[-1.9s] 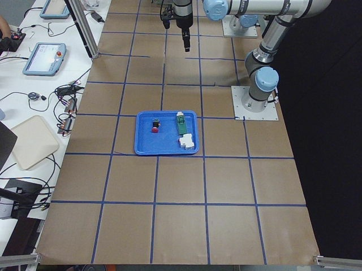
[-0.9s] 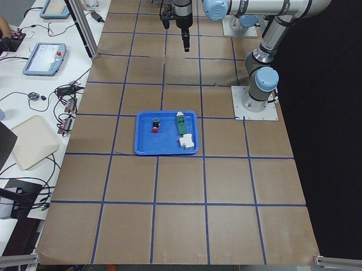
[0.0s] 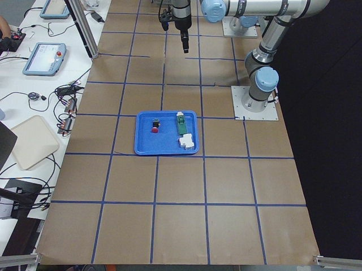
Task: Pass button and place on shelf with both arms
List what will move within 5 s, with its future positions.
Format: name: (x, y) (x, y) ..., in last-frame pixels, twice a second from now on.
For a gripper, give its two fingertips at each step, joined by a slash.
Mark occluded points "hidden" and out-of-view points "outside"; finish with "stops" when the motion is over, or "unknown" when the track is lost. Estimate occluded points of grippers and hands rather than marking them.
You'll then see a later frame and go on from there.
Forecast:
robot's left gripper: (187, 53)/(185, 41) (182, 66)/(177, 53) (173, 94)/(163, 81) (167, 118)/(152, 109) (161, 126)/(145, 121) (158, 126)/(143, 123) (160, 127)/(145, 125) (163, 130)/(148, 129) (165, 129)/(150, 129) (164, 130)/(151, 129) (160, 129)/(153, 129)

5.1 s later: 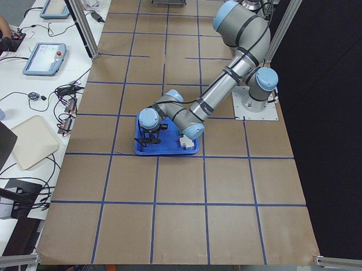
robot's left gripper: (160, 128)/(153, 128) (154, 105)/(147, 104) (153, 59)/(146, 59) (162, 31)/(155, 32) (166, 20)/(160, 21) (169, 15)/(163, 15) (171, 13)/(164, 13) stops
robot's right gripper: outside outside outside outside outside outside outside outside/(163, 0) (178, 2)/(164, 3) (177, 2)/(163, 3) (176, 5)/(162, 6)

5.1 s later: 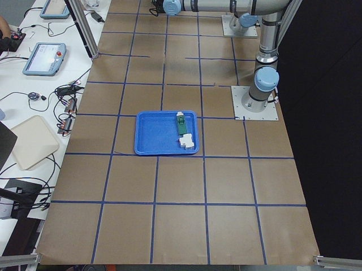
robot's left gripper: (171, 11)/(165, 11) (171, 11)/(165, 11) (171, 10)/(165, 10) (173, 9)/(162, 9) (174, 10)/(159, 10) (161, 34)/(146, 30) (160, 52)/(148, 42) (169, 51)/(163, 41) (177, 50)/(171, 40) (180, 53)/(179, 42) (180, 52)/(181, 41)
robot's right gripper: (175, 6)/(161, 7) (174, 8)/(163, 8) (172, 8)/(164, 8) (172, 8)/(164, 8) (169, 4)/(162, 3) outside outside outside outside outside outside

